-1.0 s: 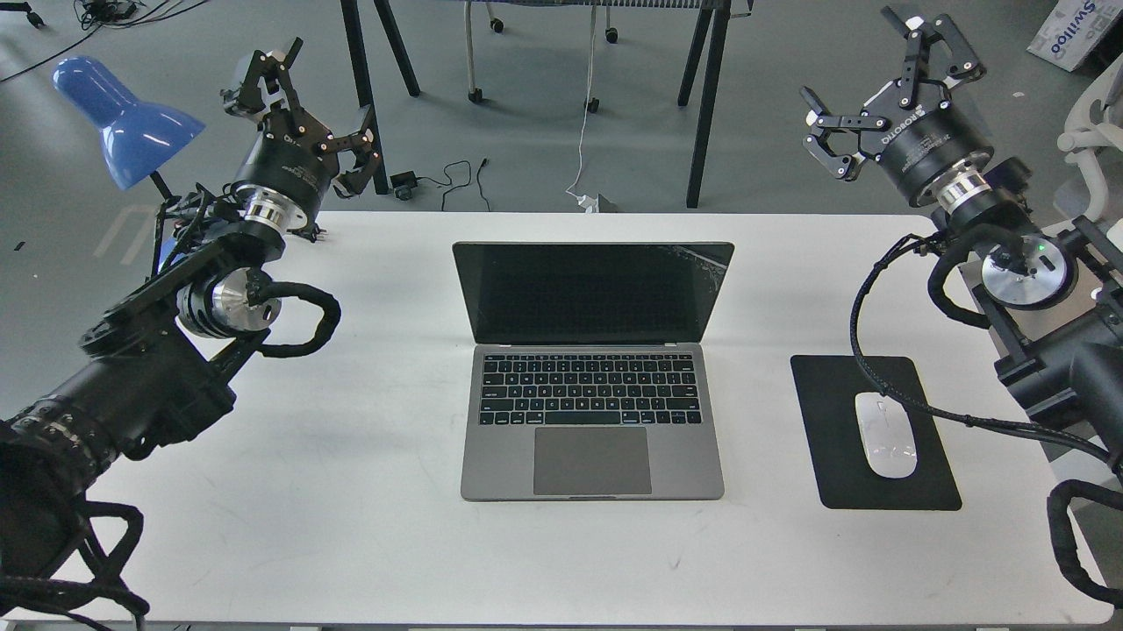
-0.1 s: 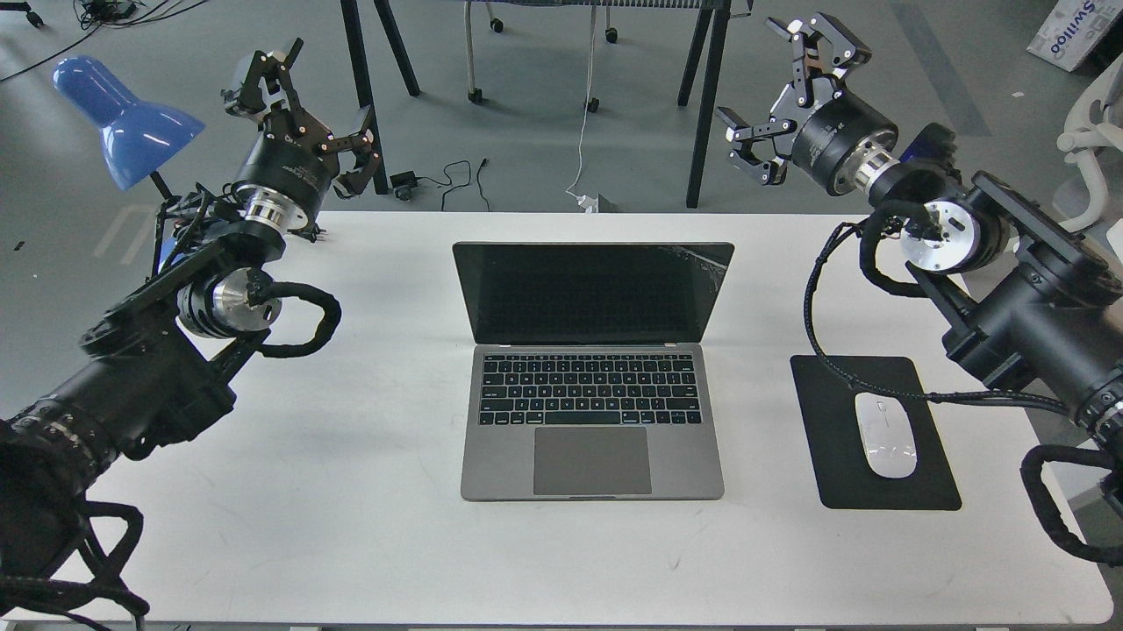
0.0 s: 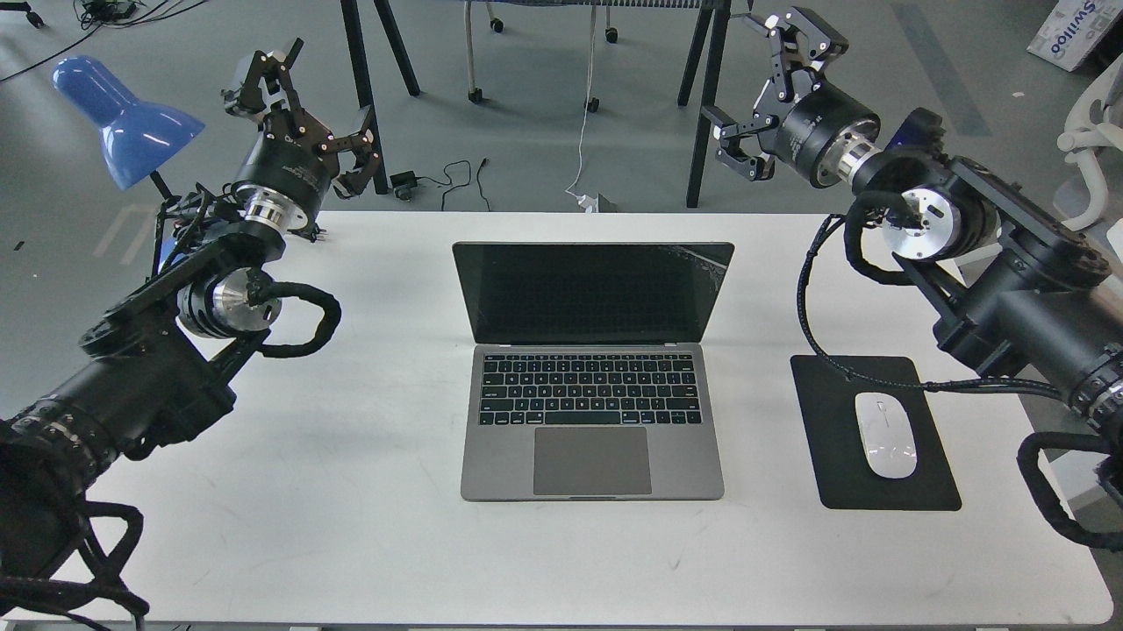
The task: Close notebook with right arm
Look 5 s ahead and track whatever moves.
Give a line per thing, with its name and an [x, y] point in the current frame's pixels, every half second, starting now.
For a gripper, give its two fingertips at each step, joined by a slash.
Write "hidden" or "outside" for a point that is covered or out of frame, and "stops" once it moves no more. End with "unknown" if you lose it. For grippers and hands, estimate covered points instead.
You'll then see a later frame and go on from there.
gray laptop: [593, 370] [593, 370] [593, 370] [593, 370] [593, 383] [593, 409] [593, 421] stops
robot's right gripper: [751, 21]/[710, 104] [695, 21]/[675, 103] [661, 65]/[653, 142] [629, 114]/[637, 186] [593, 158]/[611, 226] [570, 215]/[597, 279] [573, 299]/[610, 354] [593, 359]/[634, 407] [625, 370]/[666, 417] [618, 261]/[654, 314] outside/[744, 54]

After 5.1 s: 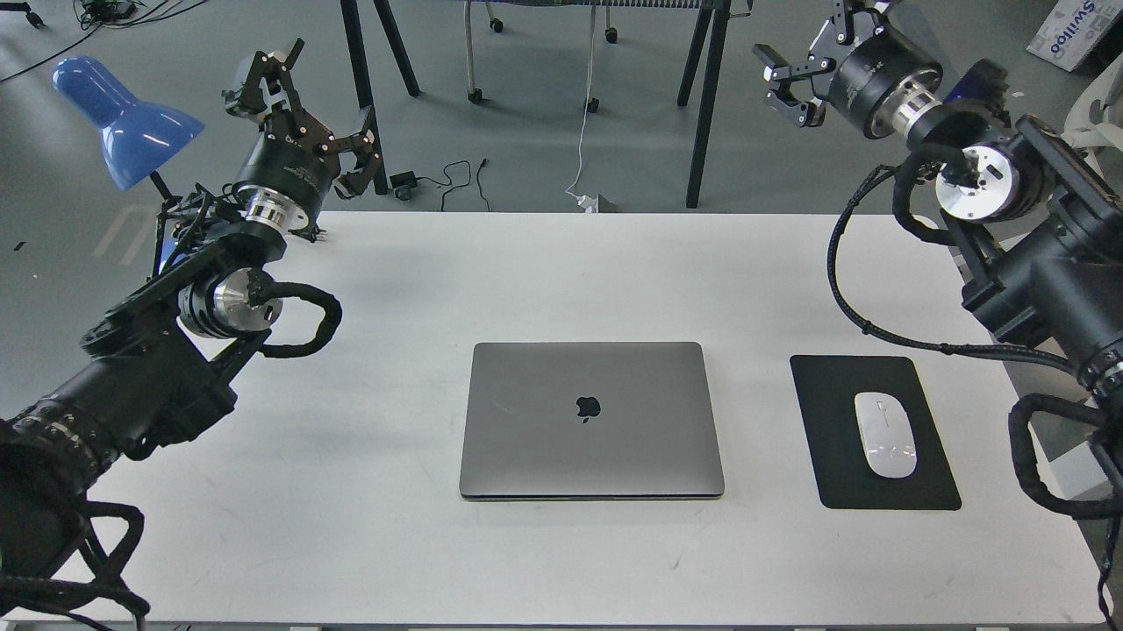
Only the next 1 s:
robot's right gripper: outside/[764, 39] [838, 2]/[763, 74] [823, 33]/[748, 99]

